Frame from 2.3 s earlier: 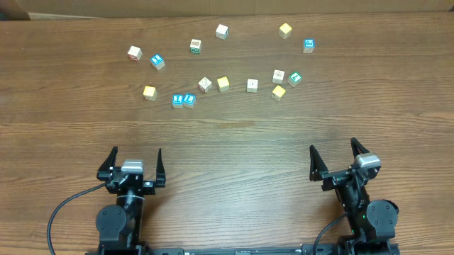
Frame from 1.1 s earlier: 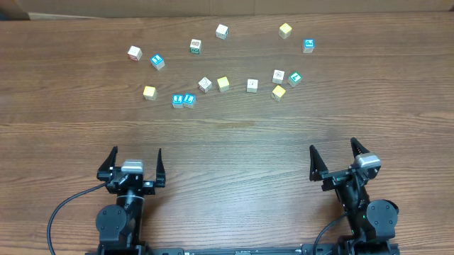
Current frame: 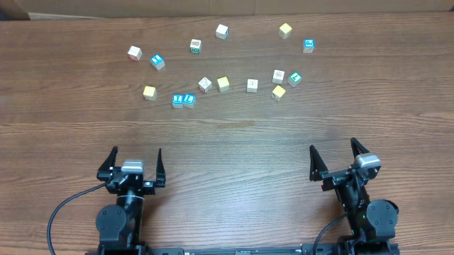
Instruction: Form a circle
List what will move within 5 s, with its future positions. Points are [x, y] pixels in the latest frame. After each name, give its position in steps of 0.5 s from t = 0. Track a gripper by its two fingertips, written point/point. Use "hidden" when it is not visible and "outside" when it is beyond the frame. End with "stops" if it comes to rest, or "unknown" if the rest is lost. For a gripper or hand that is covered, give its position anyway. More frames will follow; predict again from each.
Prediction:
robot's left gripper: [116, 149]/[156, 151] [116, 149]/[156, 151] [116, 149]/[156, 151] [116, 149]/[156, 151] [116, 149]/[156, 151] [118, 147]/[158, 150] [106, 131]/[153, 138] [111, 47]/[156, 55] [137, 42]/[172, 45] [157, 56]/[170, 55] [158, 53]/[163, 52]

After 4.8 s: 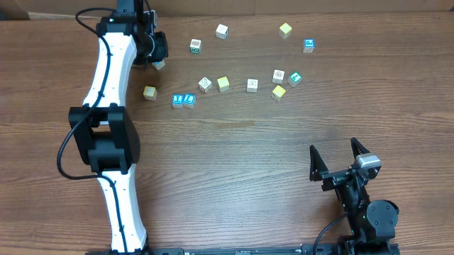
wooden letter block with blue face: [157, 62] [157, 62] [157, 62] [157, 62] [157, 63] [157, 66] [158, 73] [160, 86] [186, 113] [207, 130] [216, 143]
robot's left gripper: [162, 55]/[162, 55] [153, 60]/[165, 56] [150, 58]/[163, 54] [148, 60]/[164, 56] [149, 66]/[164, 62] [152, 66]/[161, 64] [149, 62]/[155, 61] [156, 86]/[163, 84] [177, 105]/[185, 104] [216, 147]/[222, 149] [218, 151]/[224, 153]

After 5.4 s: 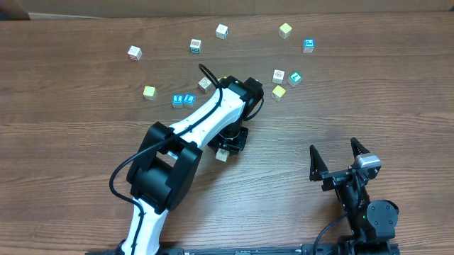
wooden letter block with blue face: [223, 154] [221, 155] [219, 156] [215, 154] [207, 151] stops
robot's left gripper: [217, 151]/[228, 154] [214, 155]/[226, 158] [213, 159]/[223, 162] [208, 157]/[218, 159] [198, 153]/[211, 157] [199, 153]/[208, 156] [199, 154]/[209, 158] [198, 154]/[209, 159] [197, 154]/[216, 163] [195, 97]/[223, 102] [157, 80]/[173, 76]

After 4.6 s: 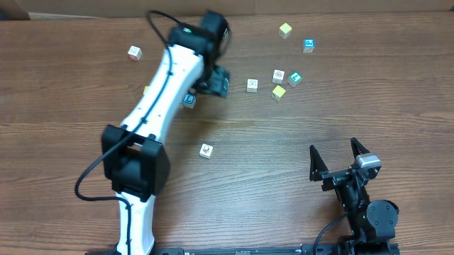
wooden letter block with blue face: [189, 101] [189, 101] hidden hidden hidden [189, 101] [194, 101] [203, 101] [209, 105] stops
robot's left gripper: [191, 90]/[220, 94] [161, 81]/[171, 78] [179, 110]/[186, 109] [193, 110]/[199, 109] [198, 107]/[199, 107] [191, 95]/[193, 95] [191, 99]/[192, 99] [206, 99]/[207, 99] [211, 102]/[213, 102] [205, 98]/[208, 98] [199, 99]/[202, 100]

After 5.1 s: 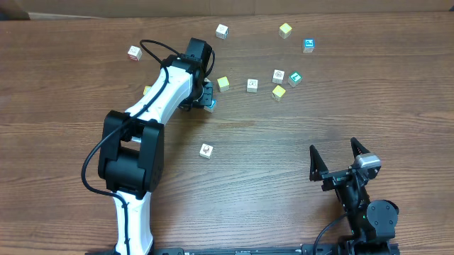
robot's left gripper: [196, 102]/[199, 102] [195, 101]/[198, 101] [201, 99]/[204, 99] [200, 98]/[203, 98] [200, 103]/[203, 103] [202, 102]/[205, 102] [206, 102]/[209, 102] [206, 102]/[210, 101] [202, 105]/[207, 104] [199, 93]/[210, 91] [204, 102]/[221, 102]

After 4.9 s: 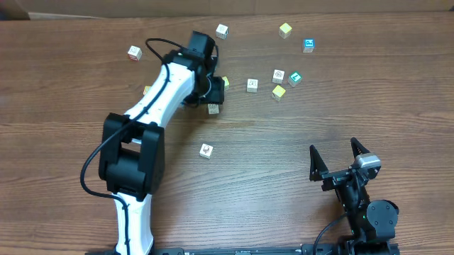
wooden letter block with blue face: [214, 107] [214, 108] [214, 109] [214, 112] [216, 121] [218, 129] [219, 133] [221, 134] [220, 136] stops
robot's left gripper: [204, 99]/[221, 99] [205, 106]/[218, 105] [207, 105]/[217, 105] [211, 114]/[219, 114] [220, 122]/[227, 122] [216, 130]/[223, 130] [216, 131]/[223, 131] [217, 132]/[225, 132] [213, 136]/[226, 136] [216, 133]/[225, 132] [214, 136]/[224, 136]

